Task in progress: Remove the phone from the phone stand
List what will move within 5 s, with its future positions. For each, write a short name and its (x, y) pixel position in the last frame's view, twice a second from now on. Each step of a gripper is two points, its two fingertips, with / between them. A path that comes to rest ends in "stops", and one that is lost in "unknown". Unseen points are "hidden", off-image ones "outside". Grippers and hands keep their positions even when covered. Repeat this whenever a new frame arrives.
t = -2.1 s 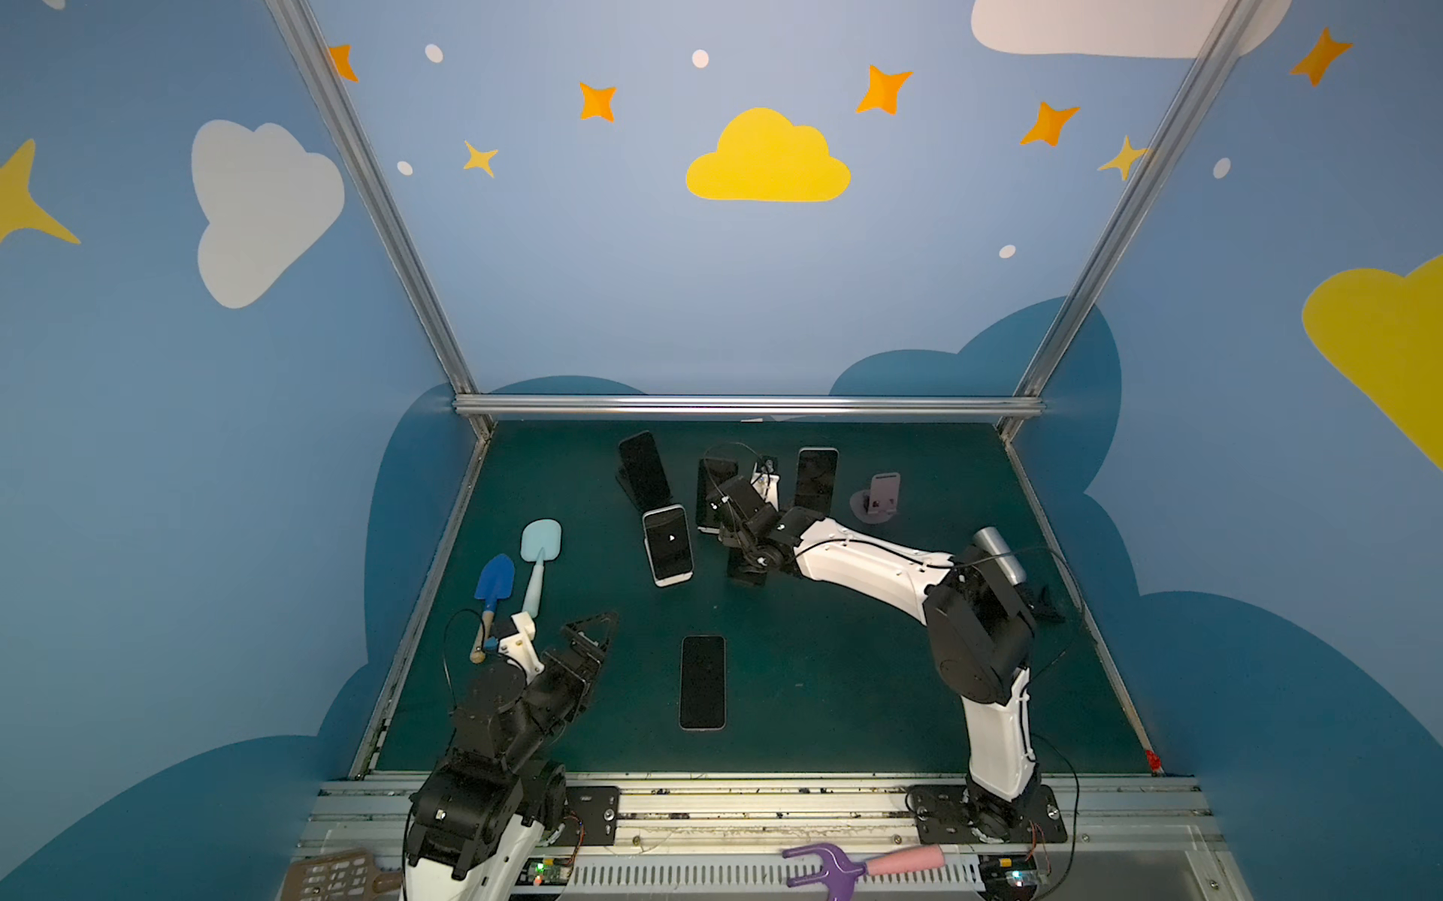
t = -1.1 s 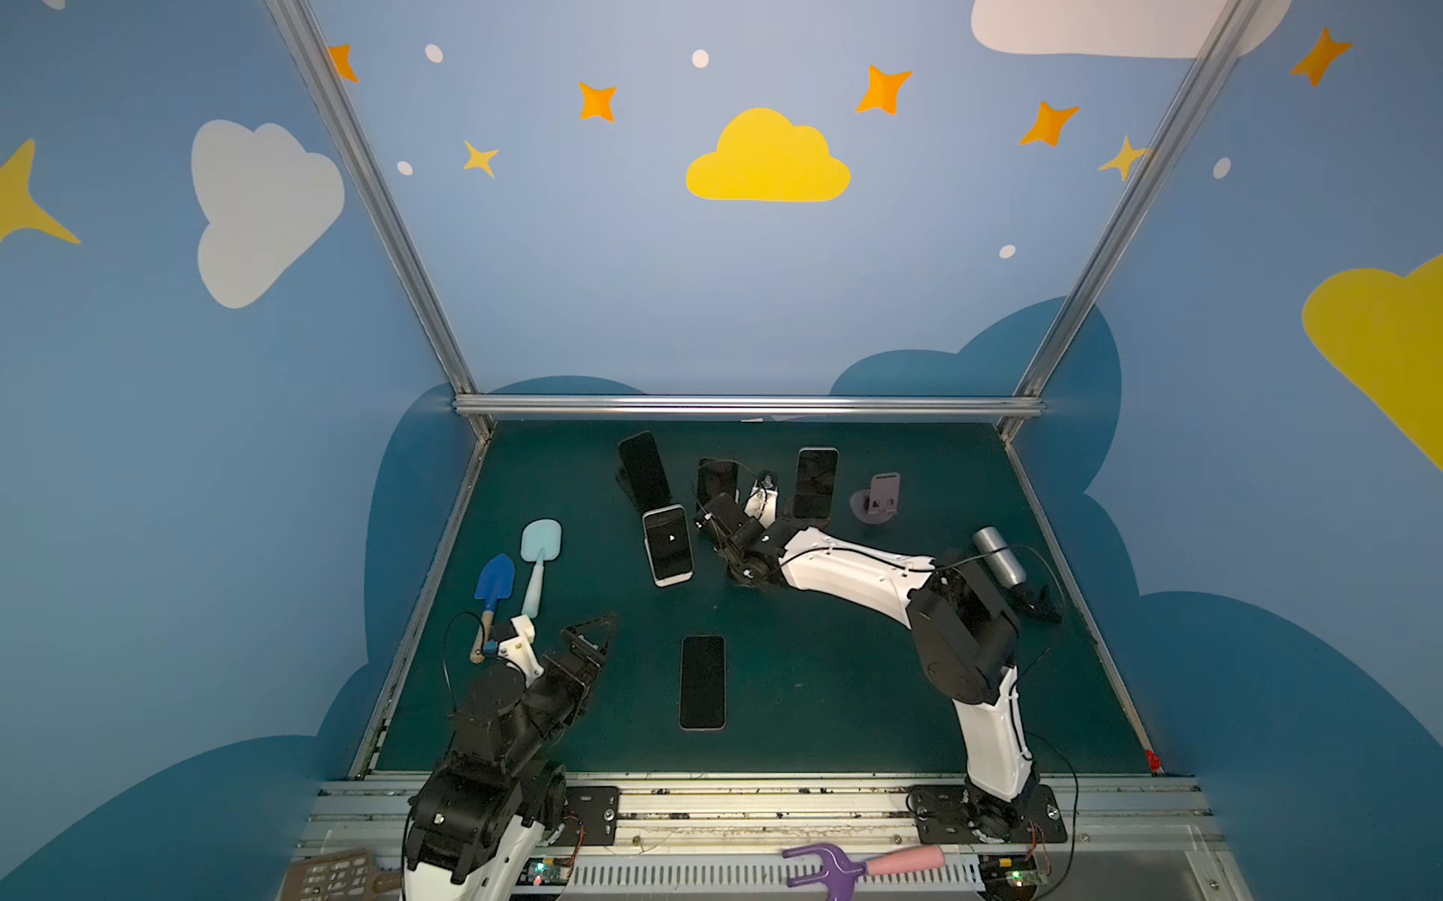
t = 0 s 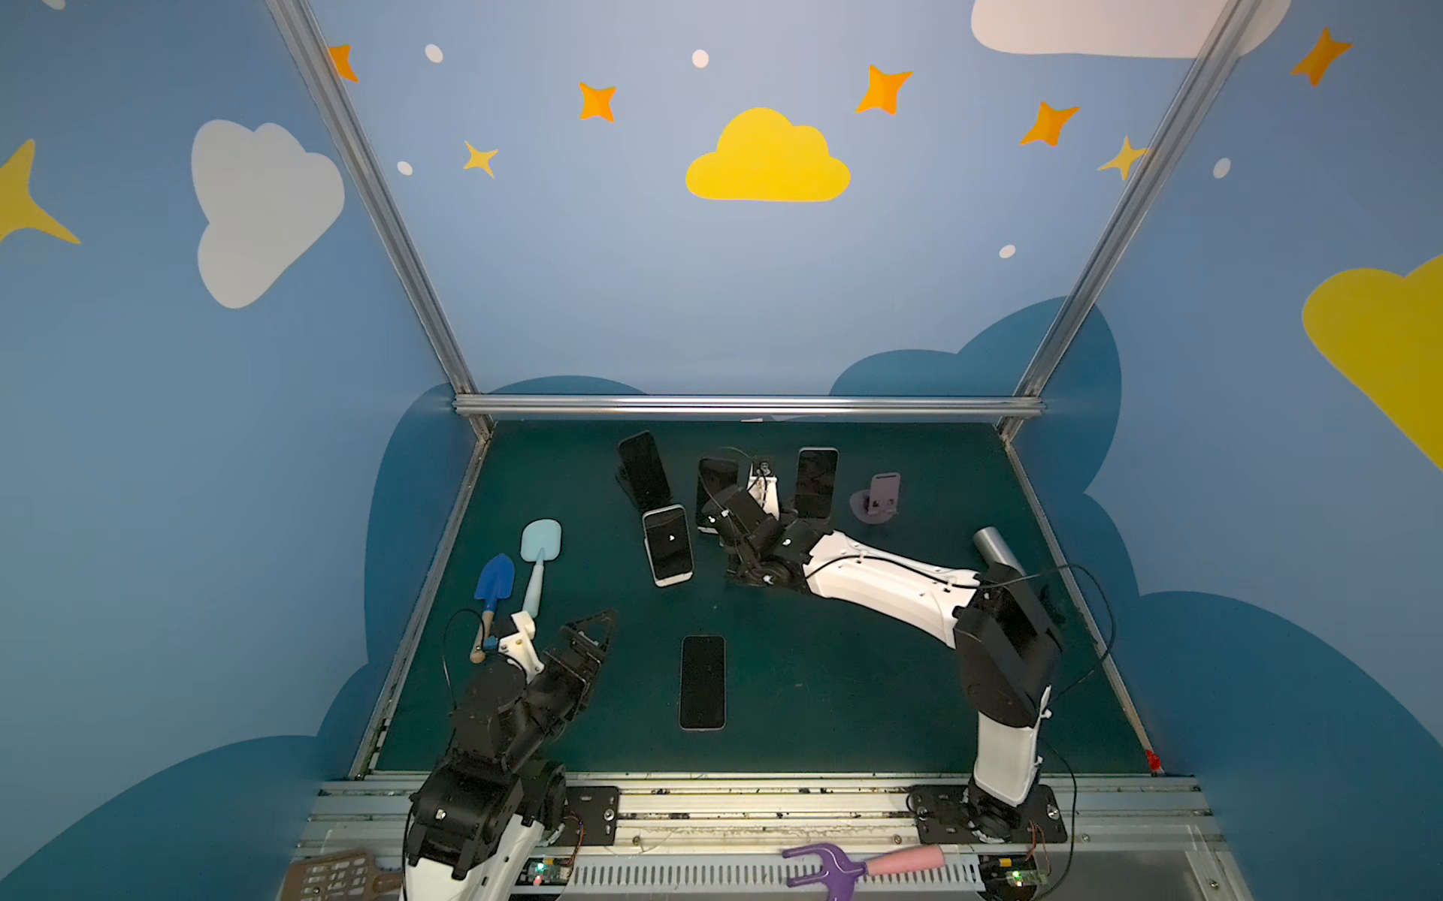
black smartphone: (751, 545) (768, 559) (781, 587) (774, 628) (765, 656) (760, 669) (753, 683) stops
left gripper: (602, 615)/(618, 613) (606, 607)/(624, 607) (612, 601)/(630, 604) (622, 603)/(639, 606) (638, 609)/(654, 614) (640, 604)/(656, 608) (638, 606)/(654, 610) (633, 609)/(649, 613) stops
right gripper: (728, 552)/(773, 556) (745, 564)/(790, 568) (759, 591)/(804, 596) (751, 628)/(799, 632) (741, 653)/(790, 655) (735, 664)/(785, 667) (728, 678)/(780, 678) (731, 678)/(782, 678) (739, 675)/(791, 675) stops

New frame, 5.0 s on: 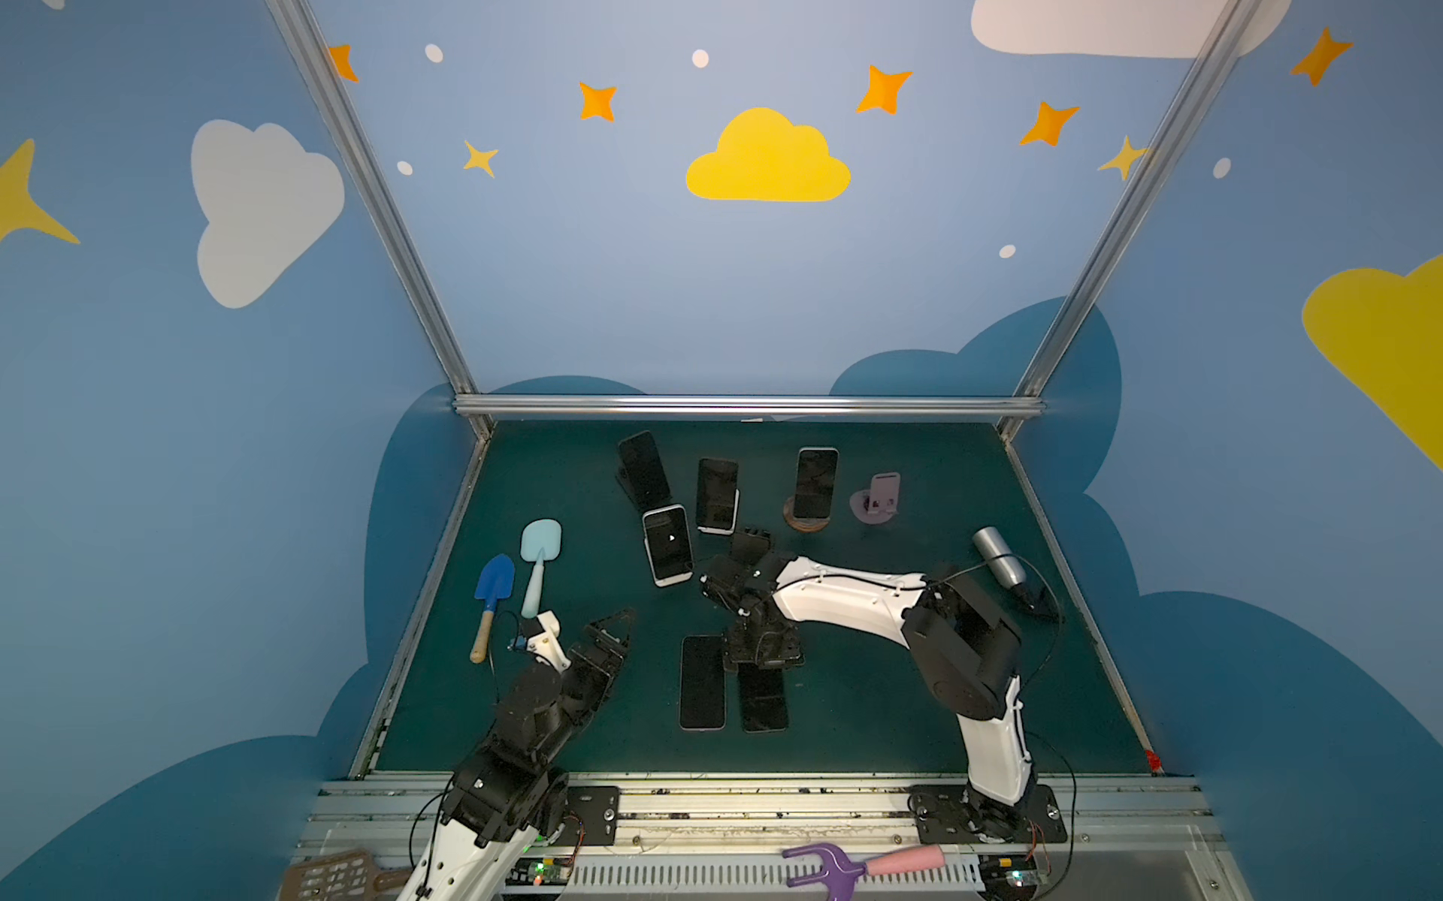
black phone stand: (749, 559) (749, 559) (749, 559) (749, 559) (749, 559) (749, 559) (749, 559) (750, 559) (755, 559) (780, 561) (858, 561)
right gripper: (735, 669)/(789, 667) (735, 671)/(790, 671) (734, 669)/(796, 670) (738, 658)/(811, 660) (742, 590)/(827, 595) (726, 553)/(797, 558) (710, 543)/(773, 550) (716, 551)/(773, 557) (732, 565)/(772, 567) (764, 565)/(791, 565) (843, 565)/(870, 563)

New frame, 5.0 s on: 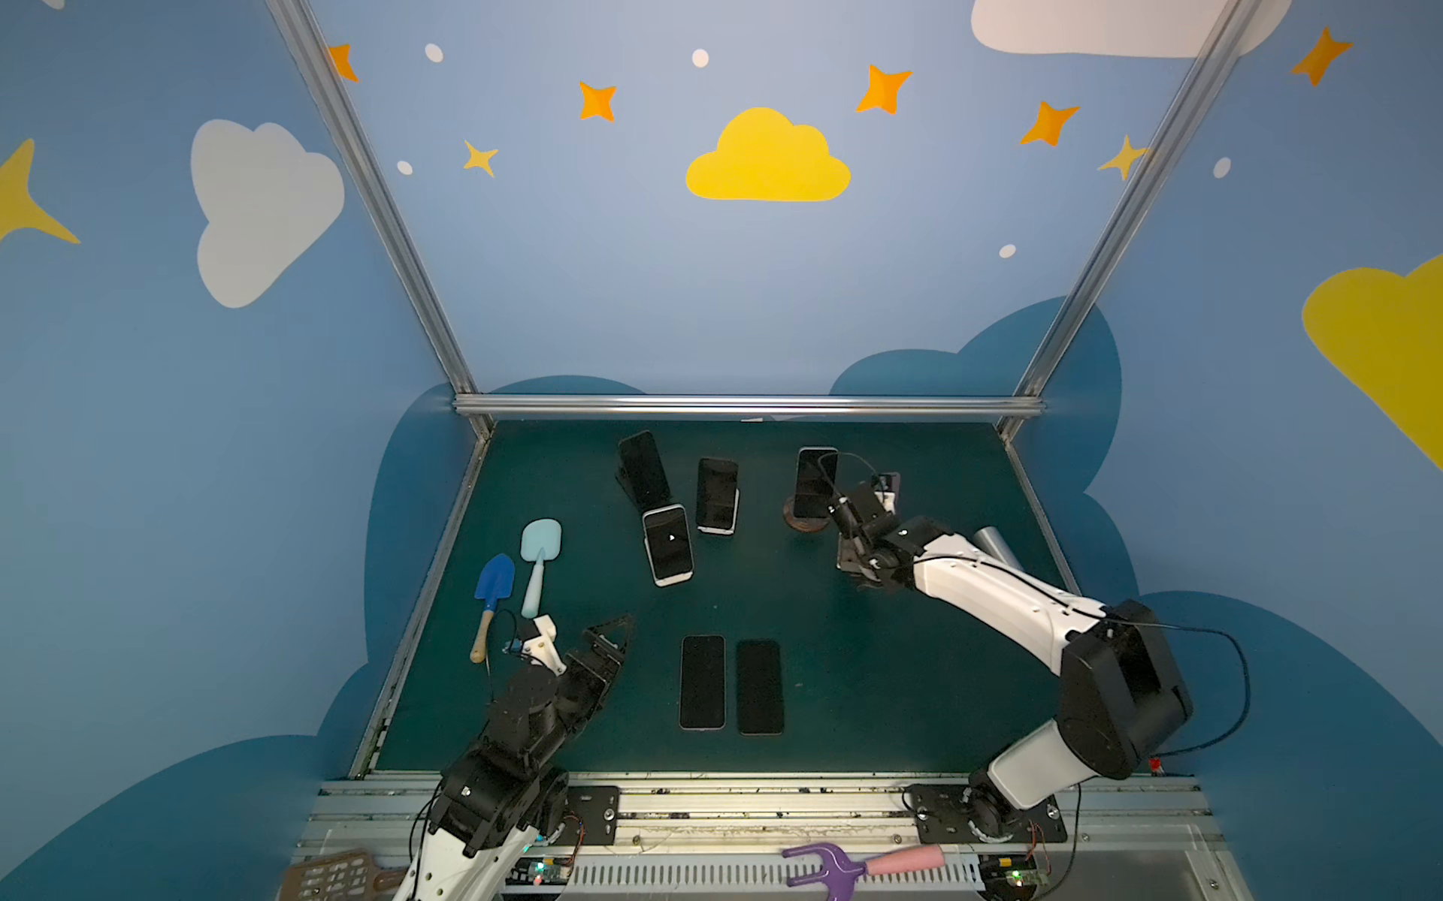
black phone stand: (863, 561) (917, 515) (927, 487) (922, 485) (922, 496) (924, 498) hidden (924, 498) stops
left gripper: (620, 615)/(636, 619) (620, 615)/(635, 619) (618, 609)/(634, 613) (616, 599)/(633, 604) (614, 595)/(632, 600) (605, 603)/(623, 607) (585, 625)/(600, 624) (588, 619)/(606, 622) (593, 601)/(612, 604) (586, 595)/(605, 598) (582, 603)/(600, 605)
right gripper: (848, 565)/(875, 563) (903, 519)/(930, 519) (913, 486)/(940, 489) (909, 475)/(940, 481) (911, 469)/(948, 480) (901, 450)/(924, 465) (779, 524)/(790, 550) (684, 537)/(699, 568) (660, 528)/(681, 559) stops

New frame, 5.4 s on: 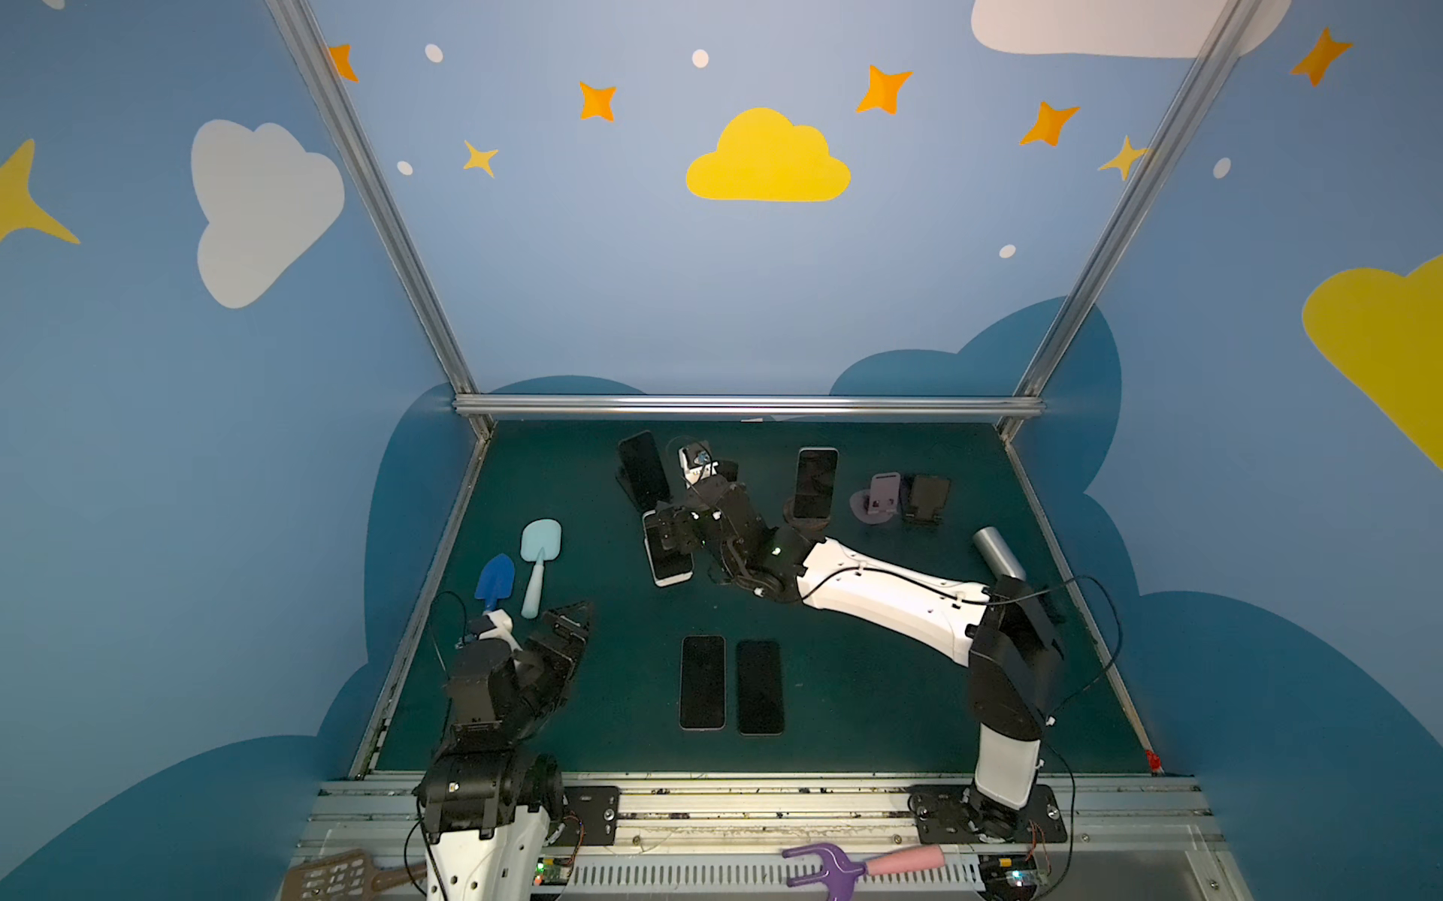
silver-edged smartphone: (667, 543) (667, 543) (667, 543) (667, 543) (667, 543) (667, 543) (667, 543) (667, 543) (672, 544) (704, 551) (767, 565)
left gripper: (575, 601)/(593, 604) (575, 606)/(593, 608) (577, 606)/(595, 608) (577, 606)/(595, 608) (577, 606)/(595, 608) (577, 606)/(595, 608) (577, 604)/(595, 606) (579, 605)/(597, 607) (580, 602)/(598, 604) (587, 595)/(607, 598) (604, 590)/(625, 595)
right gripper: (649, 520)/(679, 545) (647, 531)/(684, 551) (639, 539)/(688, 546) (640, 543)/(690, 543) (640, 547)/(690, 541) (643, 550)/(690, 543) (644, 550)/(690, 543) (645, 550)/(690, 543) (650, 550)/(695, 543) (681, 555)/(726, 548) (744, 568)/(789, 561)

